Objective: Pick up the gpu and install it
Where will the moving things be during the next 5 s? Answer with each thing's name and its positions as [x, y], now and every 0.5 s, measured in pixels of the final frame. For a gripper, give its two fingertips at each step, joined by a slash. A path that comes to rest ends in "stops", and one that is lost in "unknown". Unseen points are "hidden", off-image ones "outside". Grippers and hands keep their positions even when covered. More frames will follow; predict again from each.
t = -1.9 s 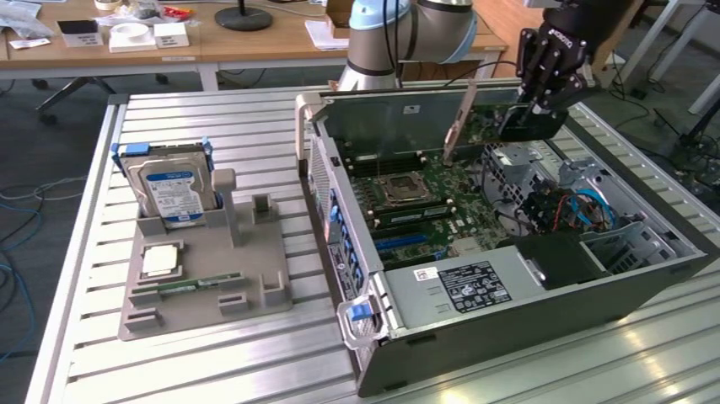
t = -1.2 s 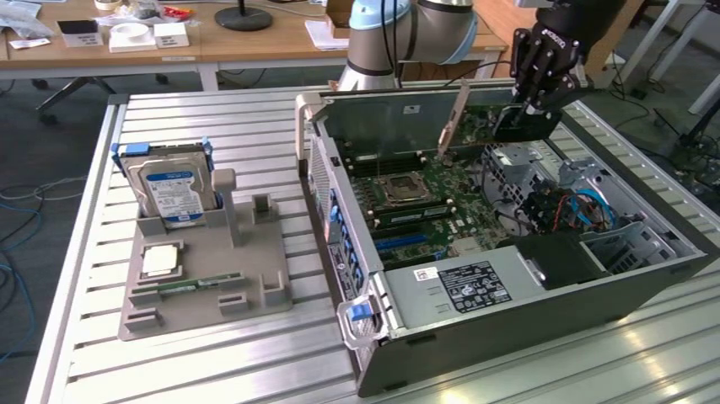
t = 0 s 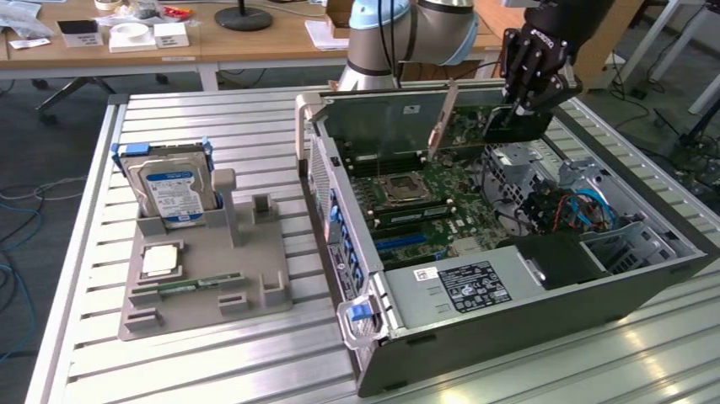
green graphics card with metal bracket: [491, 125] [486, 125] [480, 126] [475, 127] [475, 127] [474, 127] [471, 127] [469, 127] [468, 127] [465, 127] [460, 128]
gripper: [504, 116]/[510, 124] [500, 116]/[506, 124] [494, 117]/[499, 125] [489, 117]/[494, 126] [489, 117]/[494, 126] [488, 117]/[494, 126] [484, 118]/[490, 126] [483, 118]/[489, 126] [483, 118]/[489, 126] [479, 118]/[485, 127] [474, 119]/[479, 127]

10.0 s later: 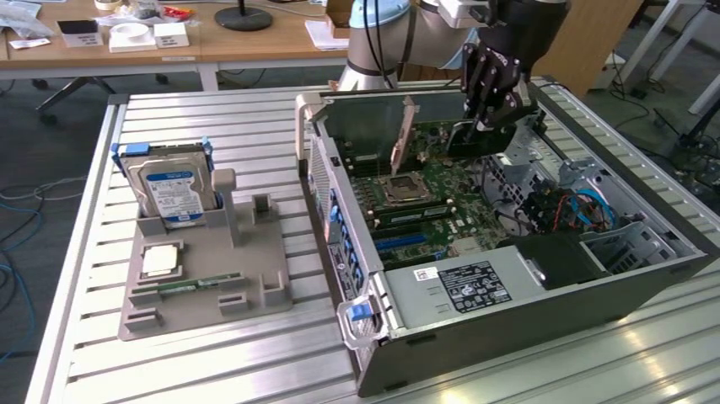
green graphics card with metal bracket: [452, 140] [452, 141] [452, 142] [452, 143] [452, 143] [452, 144] [452, 144] [451, 147] [449, 151] [448, 155] [447, 158]
gripper: [467, 130]/[472, 139] [467, 132]/[472, 140] [467, 132]/[472, 140] [466, 133]/[472, 141] [466, 133]/[472, 142] [466, 133]/[472, 142] [466, 133]/[471, 142] [464, 137]/[470, 145] [463, 140]/[468, 149] [462, 144]/[467, 153] [462, 147]/[467, 156]

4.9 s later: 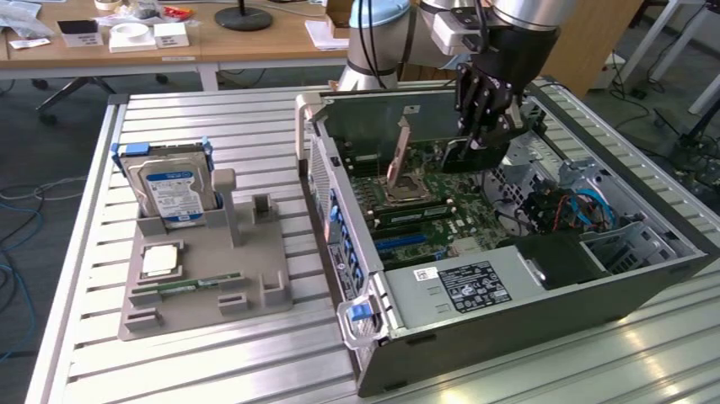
green graphics card with metal bracket: [447, 158] [447, 159] [447, 160] [447, 160] [447, 160] [446, 163] [446, 164] [445, 165] [444, 168] [442, 172] [440, 176]
gripper: [462, 147]/[467, 156] [462, 147]/[467, 156] [461, 149]/[466, 158] [461, 149]/[466, 158] [460, 150]/[466, 159] [460, 151]/[465, 160] [460, 152]/[465, 160] [459, 153]/[464, 162] [457, 156]/[462, 165] [456, 160]/[461, 169] [454, 164]/[460, 173]

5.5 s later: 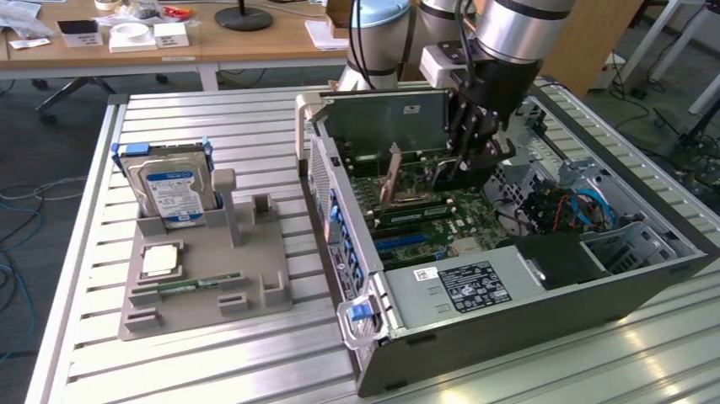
green graphics card with metal bracket: [438, 180] [435, 183] [434, 186] [433, 186] [433, 186] [432, 188] [432, 190] [430, 192] stops
gripper: [450, 168]/[456, 177] [448, 171]/[454, 180] [448, 174]/[453, 183] [447, 174]/[452, 184] [447, 175]/[452, 184] [447, 176]/[452, 185] [444, 179]/[449, 188] stops

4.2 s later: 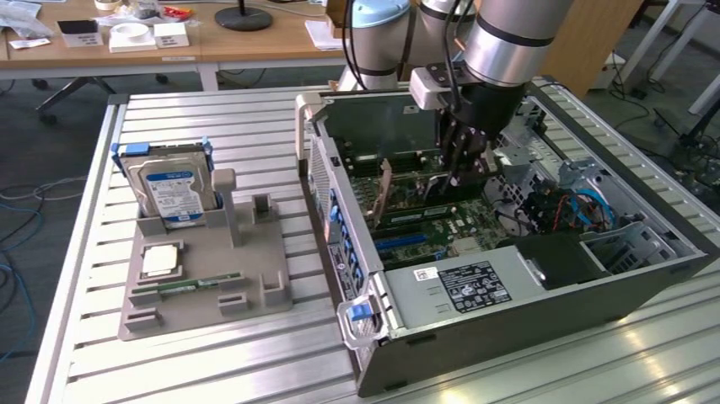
green graphics card with metal bracket: [429, 194] [428, 196] [427, 197] [426, 198] [425, 202] [424, 206] [422, 208] [421, 210] [419, 212] stops
gripper: [443, 181]/[448, 191] [442, 182]/[447, 192] [441, 185]/[446, 194] [440, 187]/[445, 196] [439, 191]/[443, 200] [437, 194]/[442, 203] [436, 196]/[441, 205] [434, 198]/[439, 207] [432, 200]/[437, 210] stops

